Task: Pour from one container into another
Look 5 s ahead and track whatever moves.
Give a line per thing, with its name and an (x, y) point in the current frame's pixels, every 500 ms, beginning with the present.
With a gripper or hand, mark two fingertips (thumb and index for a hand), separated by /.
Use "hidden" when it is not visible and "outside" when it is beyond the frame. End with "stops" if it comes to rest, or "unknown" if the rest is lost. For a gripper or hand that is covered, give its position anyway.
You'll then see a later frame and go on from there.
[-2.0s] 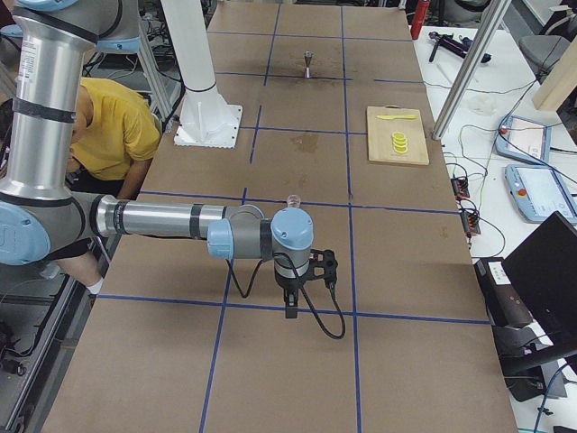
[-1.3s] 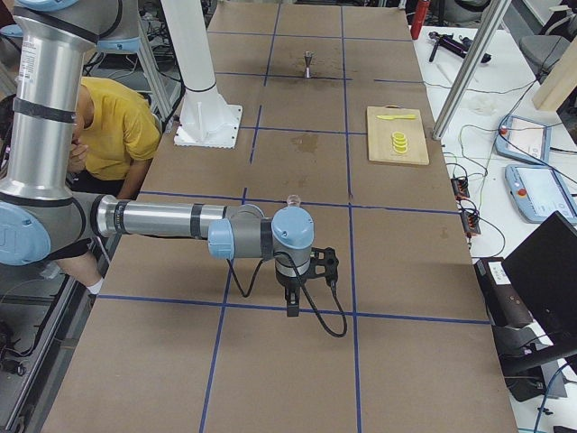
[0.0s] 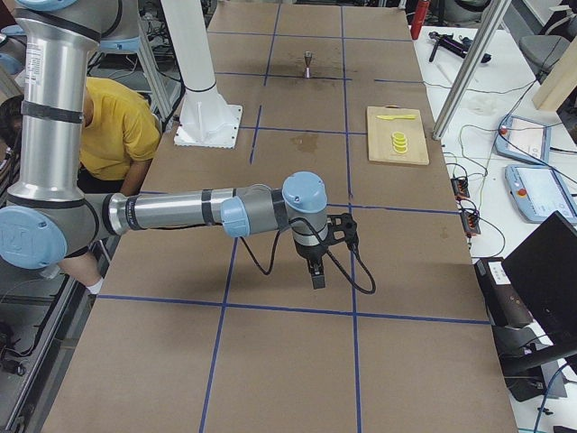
robot's left gripper: outside outside outside (343, 1)/(333, 7) (337, 21)/(328, 27) (322, 41)/(315, 48) (313, 50)/(307, 58) (311, 55)/(305, 62) (310, 61)/(305, 69) (310, 64)/(305, 72) (310, 67)/(307, 71)

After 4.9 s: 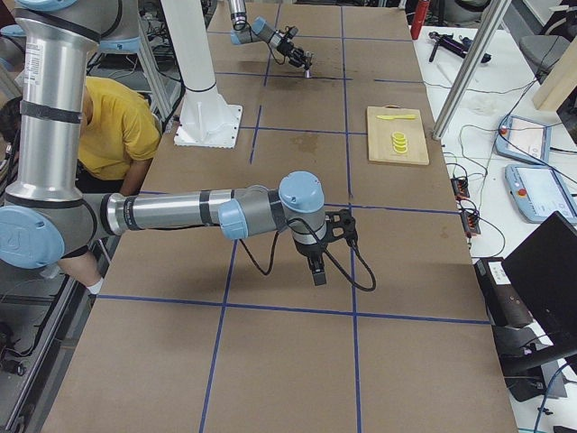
steel jigger: (307, 65) (307, 65) (307, 65) (307, 63) (307, 62) (306, 61) (304, 61) (307, 70) (314, 87) (321, 103) (319, 102)
robot's left gripper: (310, 67)/(307, 71) (310, 66)/(308, 70) (310, 67)/(308, 71) (310, 67)/(308, 71) (309, 67)/(308, 68) (308, 63)/(306, 65) (304, 66)/(301, 67) (308, 71)/(304, 72) (316, 90)/(311, 91) (321, 108)/(317, 109) (319, 114)/(314, 115)
robot's right gripper: (313, 251)/(320, 281) (313, 251)/(320, 281) (313, 251)/(320, 281) (313, 251)/(320, 281) (313, 251)/(320, 281) (314, 251)/(321, 281) (314, 252)/(321, 281) (316, 251)/(321, 281) (318, 250)/(322, 280) (320, 248)/(325, 279) (329, 237)/(331, 267)

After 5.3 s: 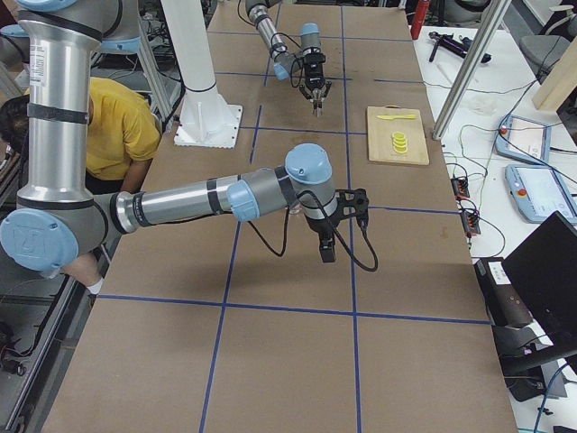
robot's right gripper: (331, 228)/(332, 258) (333, 195)/(330, 222) (321, 176)/(315, 200) (312, 178)/(306, 200) (306, 181)/(300, 202) (304, 182)/(300, 202) (304, 188)/(300, 207) (302, 192)/(299, 210) (301, 200)/(298, 217) stops

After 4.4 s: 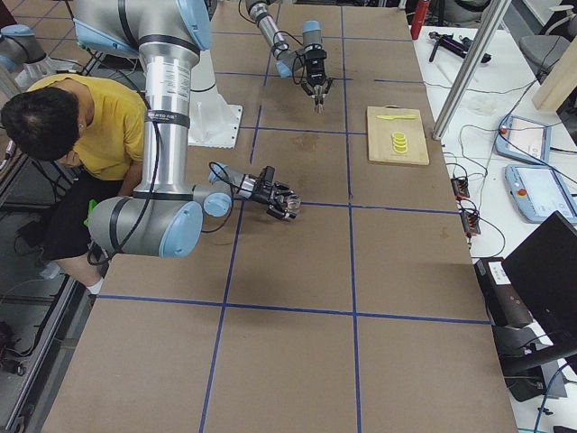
small clear glass cup: (293, 204) (293, 204) (294, 203) (295, 199) (296, 192) (310, 165) (328, 134) (328, 117) (325, 104) (321, 96) (318, 92)
hand (as seen in image) on the left: (69, 152)/(59, 157) (70, 151)/(60, 157) (72, 151)/(61, 157) (72, 152)/(61, 158) (71, 154)/(61, 159) (66, 157)/(58, 161) (61, 161)/(53, 163) (65, 168)/(61, 171) (70, 175)/(71, 181) (78, 199)/(78, 205) (82, 219)/(79, 225)
robot's right gripper: (299, 200)/(297, 217) (298, 200)/(296, 216) (300, 204)/(298, 213) (302, 199)/(301, 208) (304, 183)/(304, 191) (314, 169)/(316, 176) (332, 137)/(335, 143) (334, 111)/(338, 116) (328, 102)/(332, 106) (322, 99)/(326, 102) (318, 99)/(323, 100)

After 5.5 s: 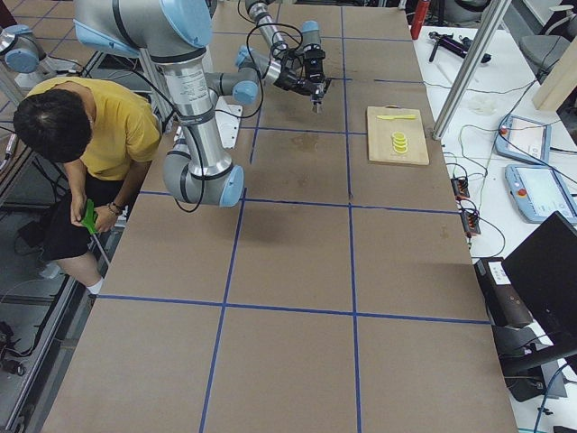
small clear glass cup: (318, 90) (319, 89) (320, 87) (320, 87) (320, 87) (320, 87) (320, 86) (321, 85) (324, 84) (330, 83) (335, 86)
hand (as seen in image) on the left: (79, 219)/(77, 225) (83, 208)/(78, 212) (86, 197)/(80, 200) (85, 181)/(84, 183) (85, 164)/(87, 166) (85, 151)/(90, 152) stops
robot's right gripper: (319, 97)/(324, 96) (320, 97)/(325, 94) (321, 96)/(326, 91) (321, 96)/(327, 89) (322, 95)/(327, 88) (322, 93)/(328, 85) (322, 93)/(328, 85) (322, 90)/(328, 82) (325, 86)/(331, 81) (332, 89)/(338, 86) (338, 92)/(344, 92)

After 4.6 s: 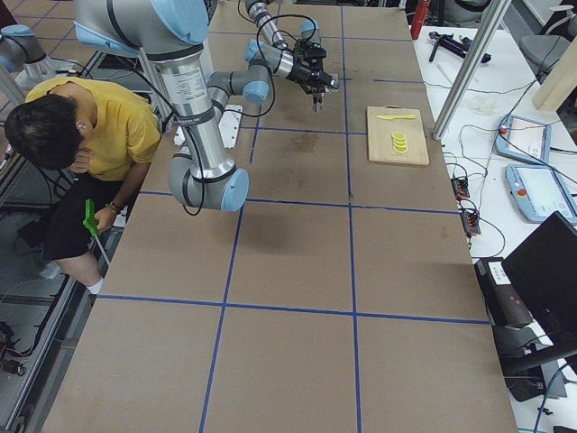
steel jigger: (317, 98) (317, 91) (317, 84) (316, 76) (312, 64) (309, 57) (307, 53) stops
small clear glass cup: (332, 83) (336, 87) (340, 90) (344, 93) stops
hand (as seen in image) on the left: (85, 149)/(92, 152) (85, 149)/(93, 152) (86, 149)/(93, 152) (86, 149)/(93, 153) (85, 149)/(92, 153) (83, 152)/(90, 156) (81, 157)/(87, 162) (80, 163)/(85, 168) (69, 188)/(69, 192) (54, 222)/(48, 223) (69, 228)/(62, 229)
robot's left gripper: (318, 104)/(313, 105) (318, 102)/(313, 103) (321, 95)/(316, 95) (320, 82)/(315, 83) (312, 72)/(308, 72) (307, 53)/(303, 53) (312, 44)/(308, 44) (308, 49)/(305, 49) (308, 51)/(306, 52) (313, 49)/(311, 50) (312, 54)/(310, 55)
robot's right gripper: (334, 89)/(339, 88) (340, 93)/(345, 93) (343, 97)/(348, 97) (346, 98)/(352, 98) stops

